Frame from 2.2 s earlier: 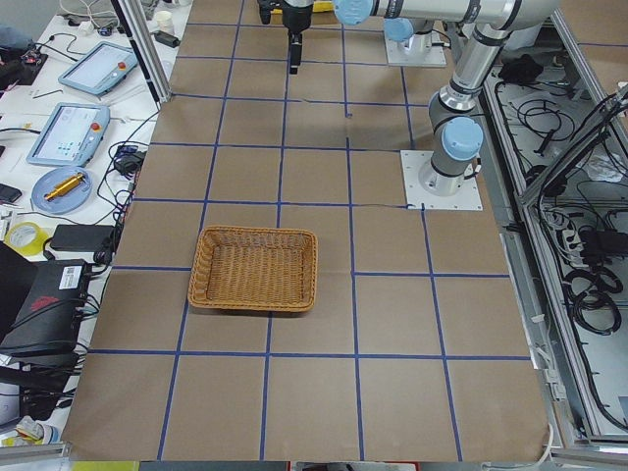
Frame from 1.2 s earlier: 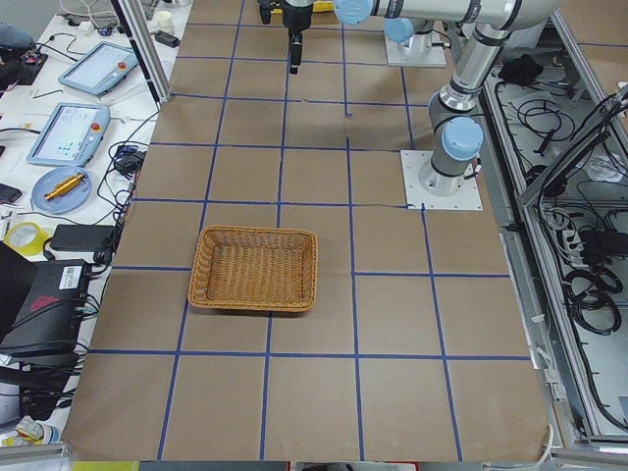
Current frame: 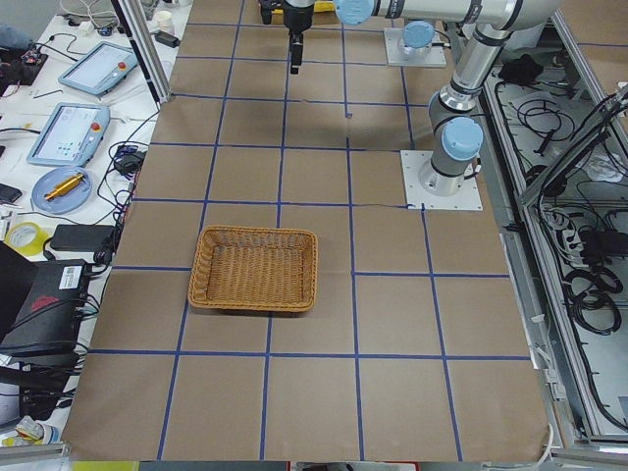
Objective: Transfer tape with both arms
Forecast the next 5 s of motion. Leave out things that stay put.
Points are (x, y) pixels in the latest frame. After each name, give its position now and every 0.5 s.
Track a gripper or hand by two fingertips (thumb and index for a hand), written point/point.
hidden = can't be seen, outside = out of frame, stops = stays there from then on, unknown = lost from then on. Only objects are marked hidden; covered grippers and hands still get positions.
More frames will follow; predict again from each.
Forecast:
left gripper: (294, 74)/(295, 67) (294, 74)/(295, 67) (294, 74)/(295, 67) (294, 74)/(295, 67) (294, 74)/(295, 67) (299, 74)/(300, 67) (305, 75)/(306, 67) (312, 80)/(313, 72) (319, 94)/(319, 85) (325, 105)/(325, 97) (324, 108)/(324, 100)

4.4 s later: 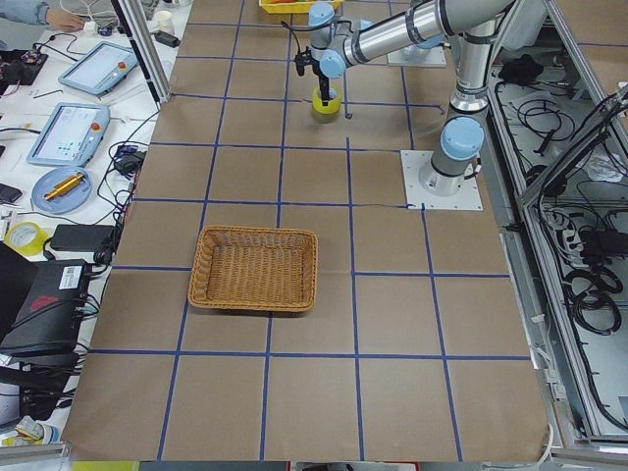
yellow tape roll: (327, 99) (325, 100) (323, 100) (310, 91) (287, 112) (270, 156) (259, 206) (249, 252) (250, 257) stops
left gripper: (325, 105)/(325, 96) (324, 107)/(324, 99) (324, 109)/(324, 102) (311, 103)/(311, 97) (287, 127)/(287, 121) (265, 174)/(266, 167) (247, 226)/(251, 220) (231, 270)/(237, 263) (226, 238)/(238, 224) (226, 202)/(242, 182) (253, 145)/(263, 131)
human hand: (80, 19)/(85, 25) outside outside outside outside outside outside outside outside (68, 15)/(69, 22) outside

